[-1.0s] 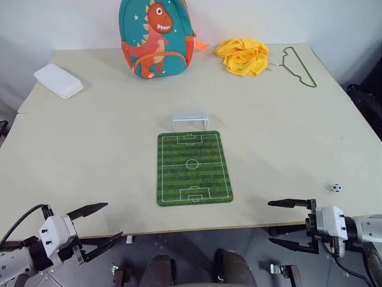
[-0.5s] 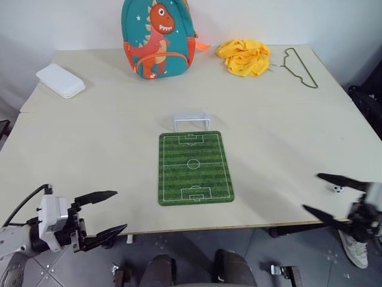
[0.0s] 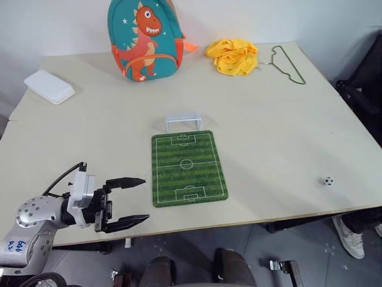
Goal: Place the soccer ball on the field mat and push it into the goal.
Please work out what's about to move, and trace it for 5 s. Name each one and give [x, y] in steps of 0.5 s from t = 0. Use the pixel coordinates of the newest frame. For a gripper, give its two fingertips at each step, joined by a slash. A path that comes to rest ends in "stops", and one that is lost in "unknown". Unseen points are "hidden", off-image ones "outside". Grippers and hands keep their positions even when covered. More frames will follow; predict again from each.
small soccer ball: [328, 181] [331, 182] [332, 183] [327, 179] [303, 162] [191, 187] [190, 191] [192, 194] [192, 197] [194, 200] [196, 197]
left gripper: [146, 181]/[150, 216] [147, 174]/[153, 207] [152, 176]/[157, 210] [150, 176]/[155, 210] [145, 173]/[152, 209] [125, 187]/[136, 218] [124, 191]/[137, 223] [125, 190]/[137, 221] stops
right gripper: outside [365, 172]/[346, 190] [345, 173]/[329, 187] [331, 173]/[322, 183] [303, 157]/[299, 166] [188, 182]/[190, 193] [187, 186]/[189, 196] [189, 185]/[191, 198] [189, 183]/[193, 199] [196, 172]/[200, 190] [209, 197]/[214, 213]

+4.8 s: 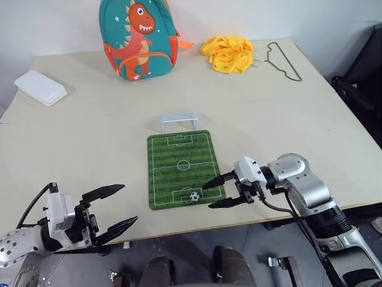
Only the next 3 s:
small soccer ball: [195, 197] [199, 197] [198, 197] [198, 197] [191, 181] [181, 156] [173, 133]
left gripper: [125, 185]/[138, 217] [126, 191]/[138, 224] [126, 195]/[136, 228] [125, 194]/[136, 228] [125, 189]/[137, 222] [116, 181]/[131, 210] [101, 171]/[122, 194]
right gripper: [202, 188]/[208, 206] [219, 210]/[224, 225] [212, 213]/[213, 220] [201, 210]/[201, 214] [189, 186]/[190, 189] [208, 168]/[208, 174] [247, 164]/[245, 174]

